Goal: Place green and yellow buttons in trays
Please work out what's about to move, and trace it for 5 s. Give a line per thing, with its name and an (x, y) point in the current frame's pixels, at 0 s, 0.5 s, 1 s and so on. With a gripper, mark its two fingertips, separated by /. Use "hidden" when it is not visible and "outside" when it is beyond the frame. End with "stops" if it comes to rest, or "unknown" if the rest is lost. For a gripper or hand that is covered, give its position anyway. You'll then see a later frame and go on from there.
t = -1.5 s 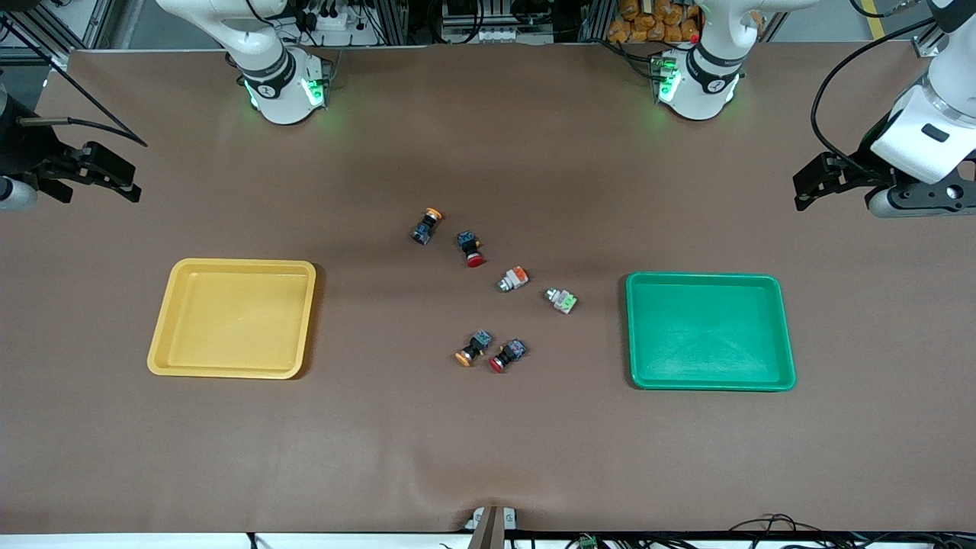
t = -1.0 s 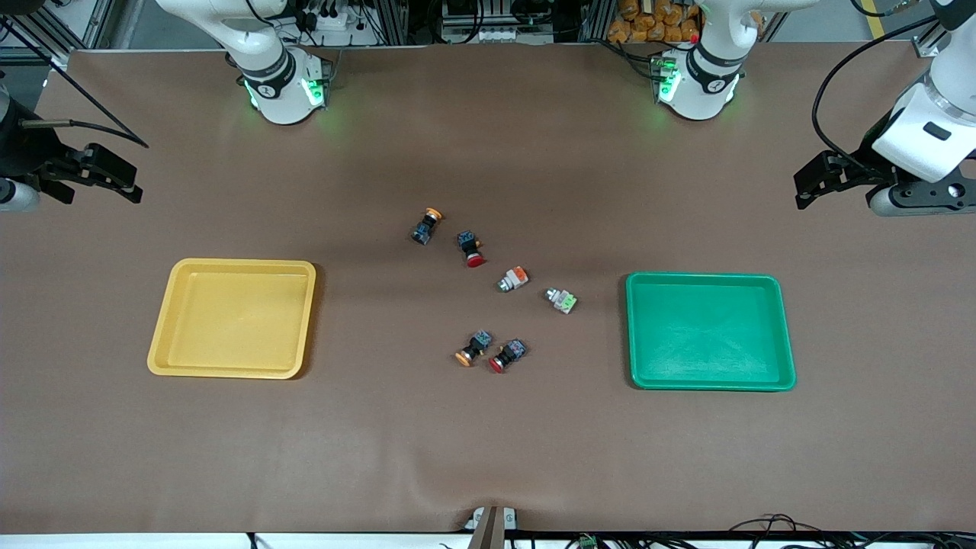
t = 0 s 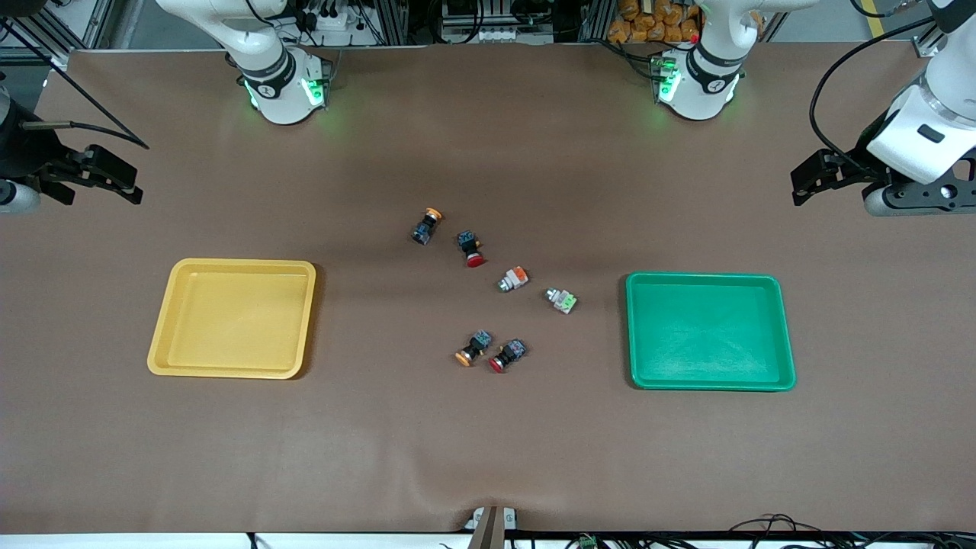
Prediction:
robot's left gripper: (797, 203)/(861, 200) (767, 217)/(826, 217) (698, 249)/(752, 245) (628, 271)/(676, 261) (572, 282)/(615, 268) (547, 288)/(587, 272) (526, 292)/(562, 274) (519, 294)/(553, 275) (540, 309)/(572, 287) (550, 308)/(574, 288) (613, 317)/(629, 305)

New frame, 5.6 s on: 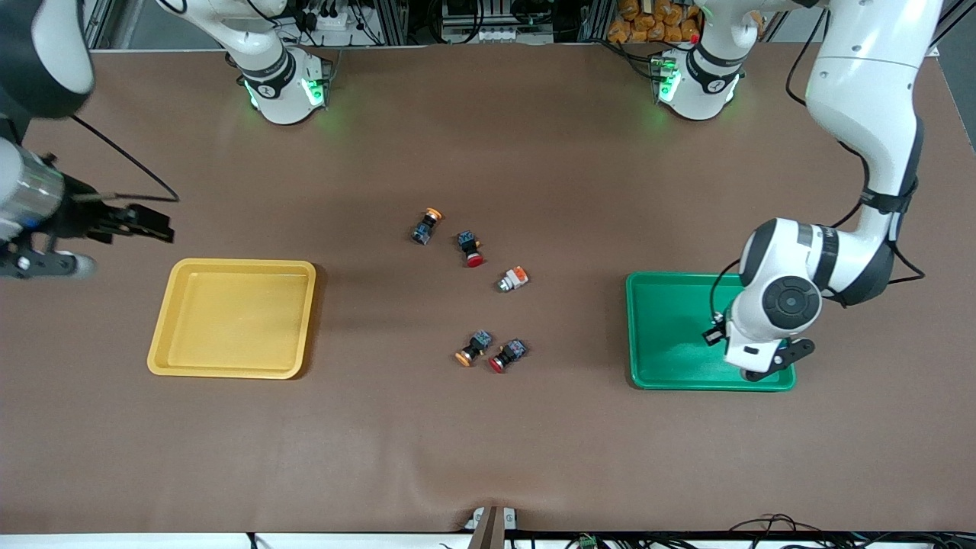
white and orange button: (512, 279) (512, 279) (512, 279) (512, 279) hidden hidden hidden hidden hidden hidden (691, 328)
yellow-capped black button: (427, 226) (427, 226) (427, 226) (427, 226) (427, 226) (420, 229) (408, 236) (395, 242) (349, 262) (290, 287) (231, 311)
robot's left gripper: (719, 333)/(737, 323) (709, 338)/(742, 321) (630, 323)/(664, 300) (535, 311)/(566, 285) (506, 300)/(536, 276) (498, 291)/(526, 267) (506, 293)/(526, 276) (587, 319)/(611, 301) (665, 332)/(690, 318) (679, 334)/(709, 317) (700, 321)/(745, 306)
robot's right gripper: (116, 239)/(172, 238) (201, 266)/(253, 273) (296, 272)/(339, 290) (369, 250)/(404, 270) (385, 231)/(418, 251) (405, 223)/(431, 238) (418, 225)/(429, 231) (402, 234)/(413, 241) (303, 281)/(317, 286) (217, 307)/(231, 309) (204, 320)/(218, 321)

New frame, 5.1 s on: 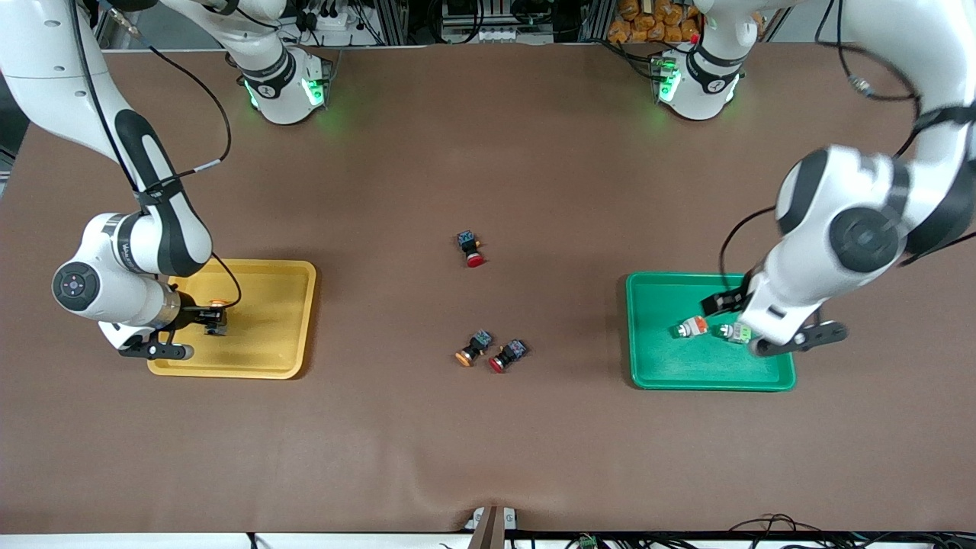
yellow-capped black button: (473, 348) (473, 348) (473, 348) (473, 348) (473, 348) (473, 348) (473, 348) (468, 347) (429, 343) (360, 337) (302, 328)
robot's left gripper: (716, 310)/(765, 299) (784, 272)/(847, 266) (801, 267)/(868, 262) (817, 242)/(886, 240) (800, 199)/(865, 198) (797, 186)/(861, 184) stops
robot's right gripper: (203, 320)/(221, 321) (203, 314)/(242, 322) (278, 309)/(315, 329) (351, 307)/(384, 335) (418, 322)/(447, 352) (453, 329)/(480, 357) (461, 332)/(487, 357) (463, 342)/(477, 355) (432, 344)/(443, 354) (352, 337)/(365, 345) (294, 330)/(308, 335)

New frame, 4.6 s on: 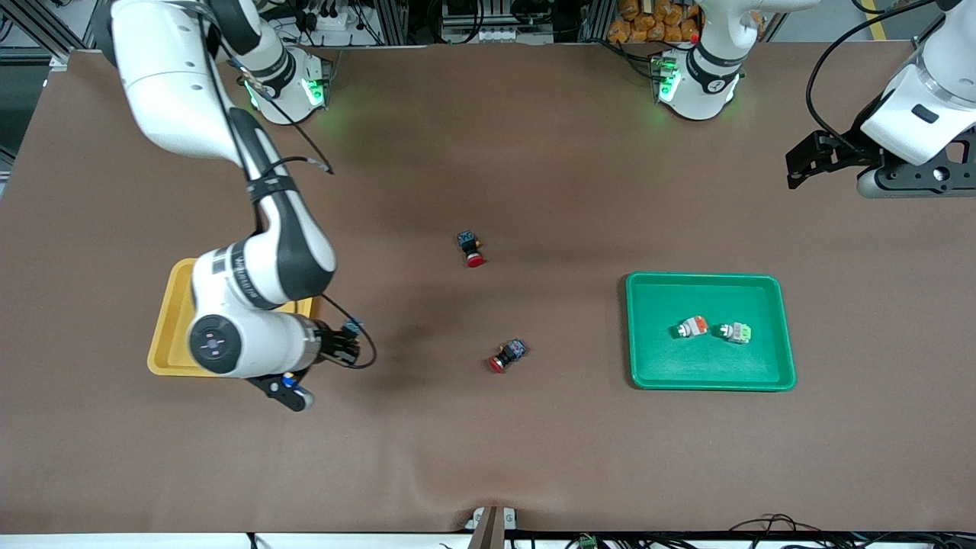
yellow-capped black button: (345, 335) (292, 327) (270, 320) stops
robot's left gripper: (792, 186)/(856, 185) (794, 186)/(858, 185) (795, 187)/(859, 185) (795, 187)/(859, 185) (795, 187)/(859, 185) (799, 186)/(863, 184) (801, 186)/(865, 184) (801, 186)/(865, 185) (803, 187)/(868, 185) (802, 195)/(866, 193) (804, 202)/(868, 200)
robot's right gripper: (340, 337)/(353, 344) (286, 330)/(299, 334) (258, 325)/(270, 327) (257, 323)/(277, 326) (228, 335)/(266, 338) (186, 336)/(232, 333) (100, 271)/(161, 268) (65, 205)/(131, 209) (69, 175)/(135, 180) stops

